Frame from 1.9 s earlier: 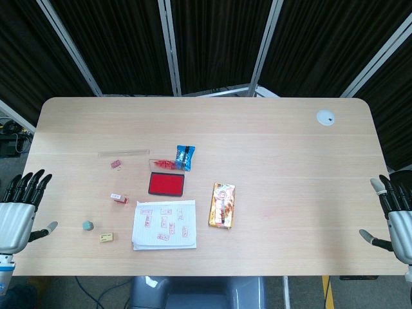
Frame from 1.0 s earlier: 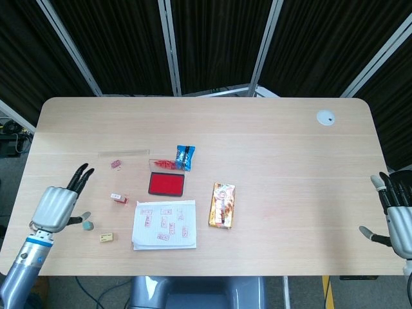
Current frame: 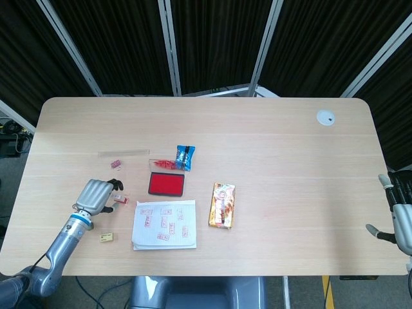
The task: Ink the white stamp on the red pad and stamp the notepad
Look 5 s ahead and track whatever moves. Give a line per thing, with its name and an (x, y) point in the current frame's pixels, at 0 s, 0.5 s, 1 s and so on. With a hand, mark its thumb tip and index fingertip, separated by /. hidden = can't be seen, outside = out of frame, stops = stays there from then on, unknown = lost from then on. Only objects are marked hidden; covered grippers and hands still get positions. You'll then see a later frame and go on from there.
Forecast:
white stamp with red base: (119, 198) (119, 198) (120, 198) (122, 196) (147, 184) (158, 180) (160, 181) (160, 182) (158, 182) (158, 179) (156, 196)
left robot hand: (118, 204)/(122, 189) (118, 201)/(120, 192) (119, 200)/(120, 194) (122, 198)/(123, 190) (147, 187)/(148, 179) (159, 183)/(160, 175) (161, 184)/(162, 176) (161, 184)/(162, 177) (159, 184)/(160, 177) (158, 182)/(159, 174) (155, 199)/(157, 191)
right robot hand: (367, 225)/(380, 176) (368, 225)/(380, 176) (368, 225)/(380, 176) (368, 225)/(380, 176) (370, 224)/(384, 174) (374, 223)/(388, 173) stops

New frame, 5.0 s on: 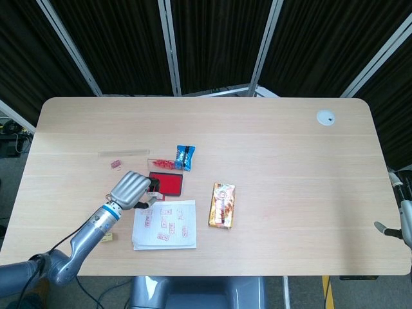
white stamp with red base: (156, 196) (144, 227) (145, 231) (144, 232) (144, 234) (144, 234) (144, 233) (144, 229) (132, 206) (122, 198) (122, 197)
left robot hand: (155, 199)/(157, 191) (143, 230)/(147, 222) (143, 234)/(147, 227) (143, 234)/(147, 227) (143, 237)/(148, 229) (144, 237)/(148, 230) (143, 236)/(148, 229) (143, 233)/(147, 225) (132, 210)/(133, 201) (122, 200)/(123, 193) (121, 200)/(122, 192)

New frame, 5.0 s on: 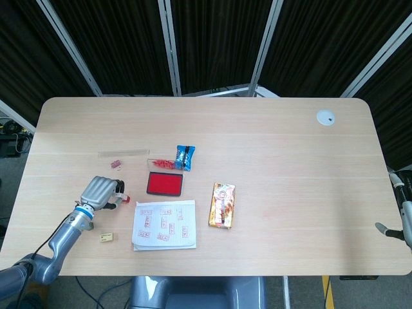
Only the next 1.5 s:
left robot hand: (121, 200)/(122, 192) (120, 203)/(126, 187) (118, 206)/(124, 191) (115, 208)/(121, 192)

